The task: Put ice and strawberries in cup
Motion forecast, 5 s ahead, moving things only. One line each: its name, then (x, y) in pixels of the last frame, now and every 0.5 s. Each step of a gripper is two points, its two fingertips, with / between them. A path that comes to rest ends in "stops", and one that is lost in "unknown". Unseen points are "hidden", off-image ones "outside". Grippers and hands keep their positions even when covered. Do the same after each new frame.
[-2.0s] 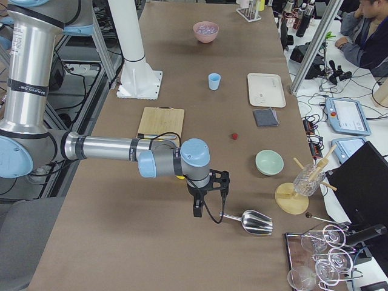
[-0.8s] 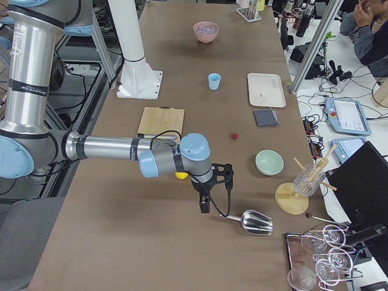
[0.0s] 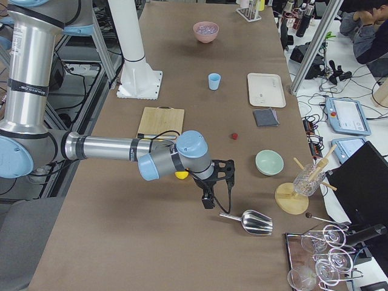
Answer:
robot's left gripper: outside outside (221, 3)/(216, 8) (214, 15)/(207, 19) (210, 24)/(202, 27) (207, 25)/(198, 28) (205, 27)/(198, 29) (204, 28)/(197, 30) (203, 29)/(198, 30) (203, 28)/(200, 28) (209, 26)/(207, 26)

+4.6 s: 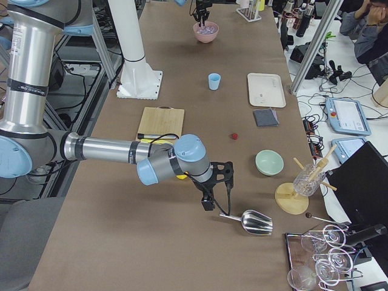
clear ice cube: (202, 26) (209, 28) (216, 31) (218, 43) (221, 55) (221, 63) (218, 68) (215, 73) hidden hidden hidden
robot's left gripper: (203, 27)/(200, 28) (210, 26)/(208, 27) (216, 32)/(215, 33) (218, 46)/(217, 47) (221, 56)/(220, 57) (222, 67)/(222, 68) (217, 73)/(216, 75) (216, 73)/(215, 76) (218, 63)/(215, 68) (220, 45)/(216, 50) (221, 29)/(215, 34)

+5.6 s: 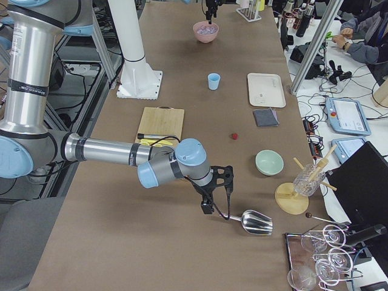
clear ice cube: (207, 32) (207, 32) (207, 32) (207, 32) (207, 32) (207, 32) (207, 32) (207, 31) (207, 31) (211, 29) (215, 29)
robot's left gripper: (215, 19)/(210, 25) (214, 21)/(210, 27) (212, 25)/(209, 31) (211, 26)/(208, 32) (210, 27)/(207, 33) (210, 28)/(206, 34) (209, 30)/(207, 34) (209, 31)/(207, 34) (209, 30)/(207, 33) (210, 27)/(208, 29) (216, 28)/(214, 29)

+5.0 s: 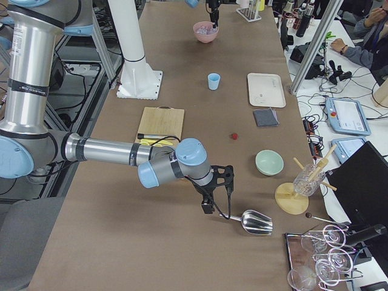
clear ice cube: (215, 28) (218, 38) (220, 50) (220, 67) hidden hidden hidden hidden hidden hidden hidden
robot's left gripper: (216, 28)/(214, 29) (220, 34)/(219, 34) (220, 51)/(219, 51) (219, 66)/(219, 67) (216, 74)/(216, 75) (216, 73)/(215, 75) (217, 64)/(217, 66) (222, 38)/(221, 42) (226, 12)/(222, 18) outside/(219, 5) outside/(218, 4)
robot's right gripper: (213, 189)/(212, 210) (213, 189)/(212, 210) (213, 189)/(212, 210) (213, 189)/(212, 211) (213, 189)/(212, 211) (213, 189)/(212, 211) (213, 188)/(213, 209) (217, 180)/(217, 201) (223, 166)/(226, 186) (235, 143)/(236, 161) (239, 126)/(239, 139)

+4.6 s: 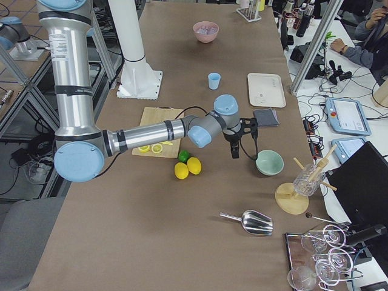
red strawberry: hidden hidden (234, 136) (234, 135) (236, 125) (235, 107) (226, 89) (218, 72) (215, 72) hidden hidden
robot's right gripper: (236, 140)/(237, 157) (240, 125)/(239, 138) (236, 127)/(236, 138) (235, 132)/(235, 139) (238, 125)/(238, 129) (239, 99)/(239, 103) (229, 76)/(229, 80) (220, 70)/(220, 74) (217, 68)/(216, 73) (216, 62)/(215, 73) (224, 78)/(222, 89)

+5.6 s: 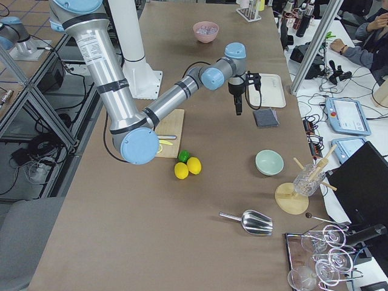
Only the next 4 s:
robot's right gripper: (237, 102)/(238, 115) (230, 138)/(234, 153) (214, 174)/(218, 192) (205, 192)/(207, 212) (204, 187)/(203, 207) (204, 180)/(201, 201) (199, 186)/(195, 208) stops

